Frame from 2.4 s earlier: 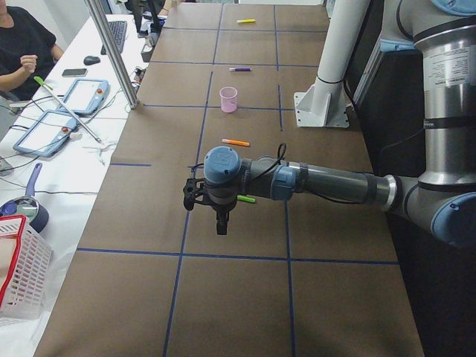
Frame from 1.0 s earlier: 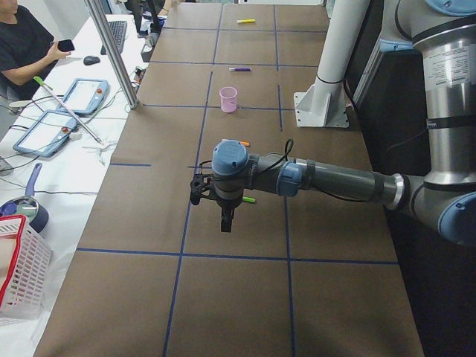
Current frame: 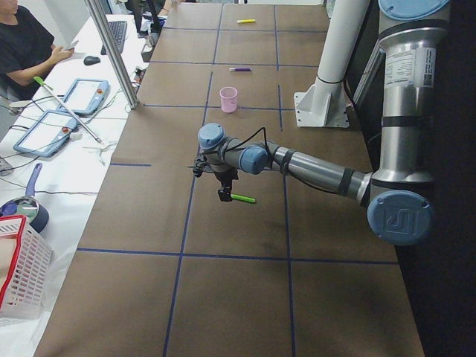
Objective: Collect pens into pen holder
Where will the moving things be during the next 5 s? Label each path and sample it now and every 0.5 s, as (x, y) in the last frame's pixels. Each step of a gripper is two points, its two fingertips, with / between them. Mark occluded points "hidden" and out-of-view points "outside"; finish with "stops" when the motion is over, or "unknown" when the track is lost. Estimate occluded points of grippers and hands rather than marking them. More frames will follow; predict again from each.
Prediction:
green pen: (241, 198) (241, 198) (241, 198) (240, 198) (240, 199) (238, 192) (236, 171) (231, 130) (227, 92) (227, 95) (228, 97)
robot's left gripper: (230, 201)/(236, 181) (232, 201)/(239, 183) (233, 206)/(240, 189) (232, 207)/(239, 192) (234, 201)/(237, 196) (234, 194)/(235, 191) (228, 164)/(229, 161) (218, 111)/(220, 109) (222, 88)/(224, 86) (221, 81)/(222, 79) (220, 85)/(221, 82)

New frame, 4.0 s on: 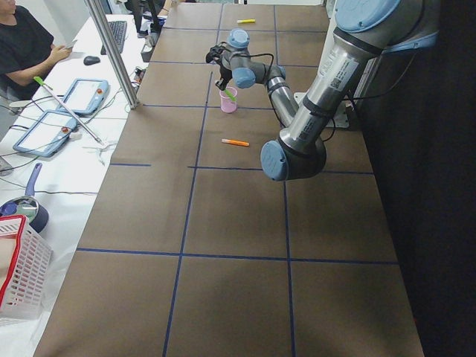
robot's left gripper: (222, 89)/(224, 87) (222, 81)/(223, 79) (220, 85)/(221, 82) (220, 89)/(224, 77) (215, 92)/(220, 80) (214, 97)/(219, 83) stops
robot's right gripper: (245, 5)/(243, 0) (245, 5)/(243, 0) (245, 6)/(243, 1) (246, 6)/(244, 2) (244, 10)/(243, 4) (243, 16)/(243, 10) (244, 19)/(244, 14) (242, 23)/(242, 19) stops

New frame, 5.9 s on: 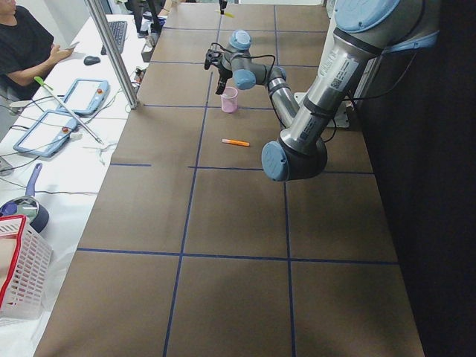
yellow pen: (225, 13) (220, 30) (219, 44) (221, 60) (224, 73) (226, 86) hidden hidden hidden hidden hidden
robot's left gripper: (217, 94)/(221, 79) (217, 96)/(221, 80) (216, 97)/(220, 82) (214, 100)/(217, 85) (213, 102)/(216, 87) (213, 102)/(216, 87) (213, 103)/(216, 88) (218, 115)/(220, 100) (224, 133)/(228, 120) (228, 142)/(232, 129) (230, 142)/(232, 130)
robot's right gripper: (222, 15)/(222, 14) (215, 29)/(214, 28) (213, 47)/(212, 46) (215, 64)/(214, 64) (219, 76)/(218, 75) (218, 81)/(217, 81) (220, 85)/(219, 83) (222, 80)/(220, 76) (221, 66)/(220, 63) (222, 53)/(223, 51) (224, 51)/(225, 48)

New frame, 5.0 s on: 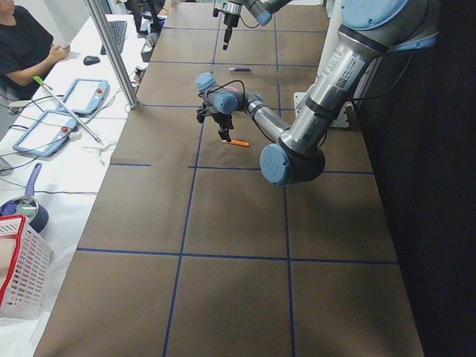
orange pen: (236, 142) (236, 142) (236, 142) (236, 142) (236, 143) (235, 139) (230, 117) (226, 95) (224, 84) (224, 81) (225, 87)
robot's left gripper: (230, 142)/(232, 130) (229, 145)/(233, 134) (232, 146)/(236, 137) (233, 146)/(236, 138) (233, 146)/(236, 140) (234, 145)/(235, 142) (231, 131)/(232, 128) (224, 95)/(224, 92) (221, 79)/(221, 76) (223, 83)/(223, 80) (222, 88)/(222, 85)

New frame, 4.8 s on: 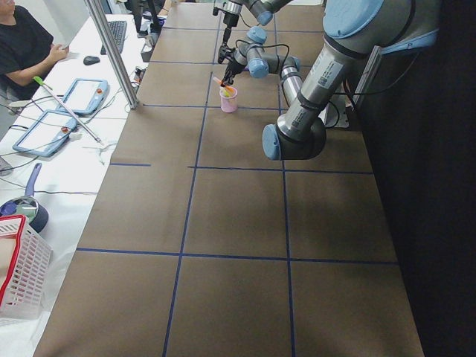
orange pen: (224, 85) (226, 91) (228, 96) stops
robot's left gripper: (223, 87)/(223, 84) (221, 89)/(221, 85) (221, 88)/(222, 77) (218, 83)/(219, 69) (213, 86)/(214, 71) (213, 88)/(214, 73) (214, 91)/(215, 76) stops
robot's right gripper: (222, 50)/(224, 47) (225, 49)/(226, 46) (227, 50)/(229, 47) (230, 58)/(233, 52) (234, 71)/(237, 64) (238, 72)/(239, 66) (238, 71)/(238, 66) (236, 72)/(236, 67) (236, 73)/(236, 68) (238, 72)/(238, 70) (234, 69)/(234, 67)

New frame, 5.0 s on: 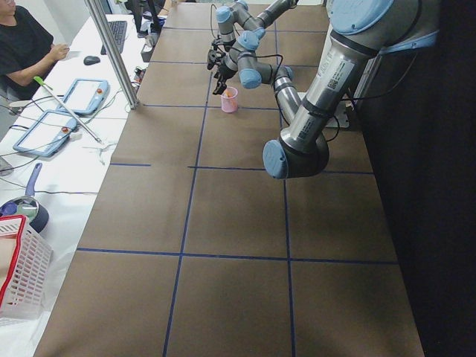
robot's left gripper: (214, 95)/(215, 79) (214, 96)/(215, 81) (215, 107)/(216, 92) (215, 114)/(217, 99) (215, 115)/(217, 100) (214, 116)/(216, 101) (214, 116)/(216, 100) (213, 115)/(216, 100) (205, 122)/(209, 106) (195, 143)/(202, 127) (179, 170)/(191, 155)
robot's right gripper: (234, 69)/(234, 67) (228, 64)/(228, 63) (222, 65)/(222, 64) (222, 68)/(221, 67) (220, 74)/(220, 73) (220, 81)/(220, 79) (222, 84)/(221, 77) (219, 75)/(218, 68) (209, 58)/(210, 54) (211, 44)/(211, 39) (221, 26)/(221, 22)

